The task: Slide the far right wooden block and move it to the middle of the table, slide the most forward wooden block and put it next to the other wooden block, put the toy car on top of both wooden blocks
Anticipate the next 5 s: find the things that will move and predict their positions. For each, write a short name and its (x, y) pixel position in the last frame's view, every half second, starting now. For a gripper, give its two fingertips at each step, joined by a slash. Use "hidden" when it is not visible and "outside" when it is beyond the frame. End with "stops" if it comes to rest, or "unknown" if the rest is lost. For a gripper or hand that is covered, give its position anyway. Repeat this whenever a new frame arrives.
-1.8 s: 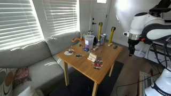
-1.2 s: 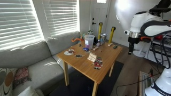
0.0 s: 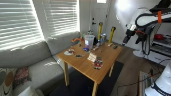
wooden block: (110, 45) (110, 45) (110, 45) (110, 45) (110, 45) (110, 45) (110, 45) (110, 46) (110, 47) (107, 49) (108, 51)
gripper: (126, 43)/(123, 46) (125, 42)/(121, 44) (120, 40)/(116, 43) (115, 43)/(111, 45) (114, 44)/(110, 45) (113, 44)/(109, 46) (112, 45)/(109, 46) (112, 46)/(110, 47) (113, 47)/(109, 49) (110, 50)/(106, 51) (111, 50)/(107, 52)

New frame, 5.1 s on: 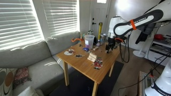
gripper: (112, 50)/(108, 53) (112, 48)/(108, 51) (112, 47)/(108, 50) (111, 47)/(107, 50) (107, 44)/(104, 47) (104, 44)/(100, 47) (100, 46)/(97, 48) (98, 46)/(95, 49) stops

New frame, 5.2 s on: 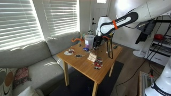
wooden block: (96, 49) (100, 49) (105, 49) stops
gripper: (98, 47)/(95, 50) (103, 48)/(100, 51) (107, 49)/(104, 51) (108, 49)/(105, 51) (108, 48)/(105, 51) (108, 47)/(104, 49) (113, 45)/(109, 46) (114, 45)/(109, 46) (116, 45)/(110, 45) (119, 45)/(112, 44) (118, 47)/(112, 46)

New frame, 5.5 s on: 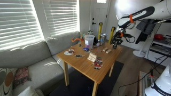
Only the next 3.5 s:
dark green toy car: (115, 47) (114, 46) (110, 46) (109, 48) (107, 50) stops
gripper: (116, 47)/(113, 47) (115, 46)/(113, 46) (111, 46)/(110, 47) (108, 48)/(107, 49) (108, 49)/(107, 50) (108, 49)/(106, 50) (110, 46)/(105, 48) (112, 42)/(107, 43)

